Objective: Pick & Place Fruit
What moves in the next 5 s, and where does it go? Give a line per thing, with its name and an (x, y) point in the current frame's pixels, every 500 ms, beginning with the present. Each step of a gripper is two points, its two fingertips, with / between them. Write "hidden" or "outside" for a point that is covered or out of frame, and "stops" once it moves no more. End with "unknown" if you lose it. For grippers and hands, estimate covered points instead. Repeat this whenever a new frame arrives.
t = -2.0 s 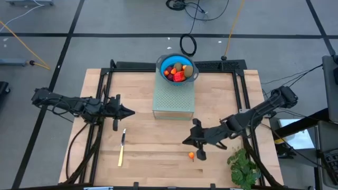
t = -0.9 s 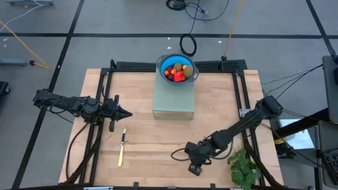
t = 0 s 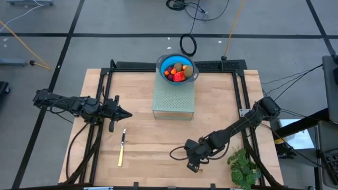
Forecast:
robot's right gripper: (190, 163)/(193, 157) (191, 162)/(194, 155) (190, 160)/(193, 153) (190, 159)/(193, 152) (189, 156)/(192, 149) (190, 156)/(193, 149) (190, 156)/(193, 150) (191, 157)/(193, 149) (196, 162)/(194, 154) (198, 160)/(196, 152) (199, 160)/(197, 151)

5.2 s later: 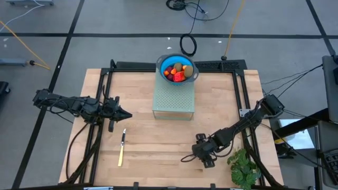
small orange fruit: hidden hidden hidden hidden (189, 153) (183, 146) (183, 144) (182, 142) (178, 128) (175, 99) (179, 75)
robot's left gripper: (133, 116)/(133, 117) (133, 116)/(133, 117) (133, 116)/(133, 117) (133, 116)/(133, 116) (133, 116)/(133, 117) (133, 116)/(133, 117) (133, 116)/(133, 117) (133, 116)/(133, 117) (133, 113)/(133, 114) (133, 108)/(133, 108) (133, 105)/(133, 105)
robot's right gripper: (199, 159)/(197, 151) (196, 159)/(194, 151) (195, 158)/(194, 152) (194, 159)/(194, 154) (187, 159)/(186, 154) (182, 149)/(179, 145) (182, 148)/(179, 143) (181, 148)/(179, 142) (175, 133)/(174, 127) (171, 99)/(172, 93) (176, 74)/(178, 69)

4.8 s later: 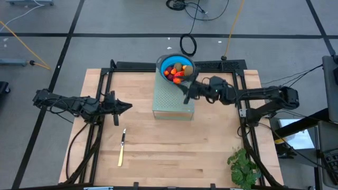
small orange fruit: (177, 81) (182, 67) (185, 62) (183, 63) (182, 64) (182, 65) (182, 67) stops
robot's right gripper: (174, 83)/(175, 77) (179, 67)/(182, 62) (182, 62)/(184, 58) (182, 64)/(183, 60) (179, 66)/(181, 63) (179, 66)/(181, 63) (179, 67)/(181, 62) (182, 63)/(183, 62) (192, 68)/(192, 68) (203, 85)/(203, 85) (210, 94)/(210, 94)

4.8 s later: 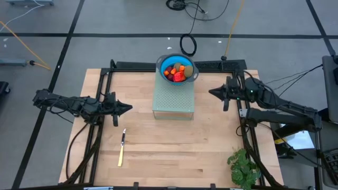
robot's left gripper: (133, 107)/(133, 108) (133, 107)/(133, 108) (139, 111)/(139, 111) (142, 118)/(142, 118) (135, 135)/(135, 135) (124, 152)/(124, 152) (119, 157)/(122, 157) (115, 156)/(125, 158) (116, 155)/(126, 157) (113, 161)/(124, 164) (115, 161)/(123, 163)
robot's right gripper: (209, 91)/(209, 91) (212, 94)/(212, 94) stops

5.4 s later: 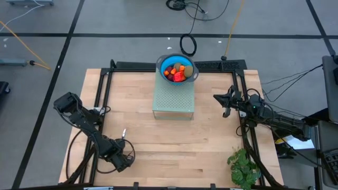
knife with cream handle: (122, 148) (123, 147) (123, 147) (124, 133) (131, 120) (136, 115) (139, 115) (141, 116) (137, 113) (143, 112) (155, 112)
robot's left gripper: (116, 160)/(120, 161) (117, 160)/(119, 161) (118, 161)/(120, 162) (121, 151)/(123, 151) (131, 137)/(133, 138) (140, 131)/(141, 132) (142, 131)/(143, 132) (147, 132)/(147, 134) (146, 130)/(146, 132) (149, 128)/(150, 130) (155, 129)/(156, 130)

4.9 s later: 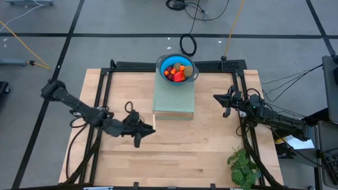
knife with cream handle: (154, 112) (160, 110) (162, 101) (168, 96) (172, 96) (174, 94) (172, 96) (171, 97) (175, 95) stops
robot's left gripper: (155, 129)/(155, 131) (155, 125)/(156, 127) (156, 115)/(157, 117) (158, 106)/(159, 108) (162, 104)/(162, 106) (161, 96)/(161, 98) (159, 96)/(159, 99) (157, 97)/(157, 99) (158, 95)/(158, 98) stops

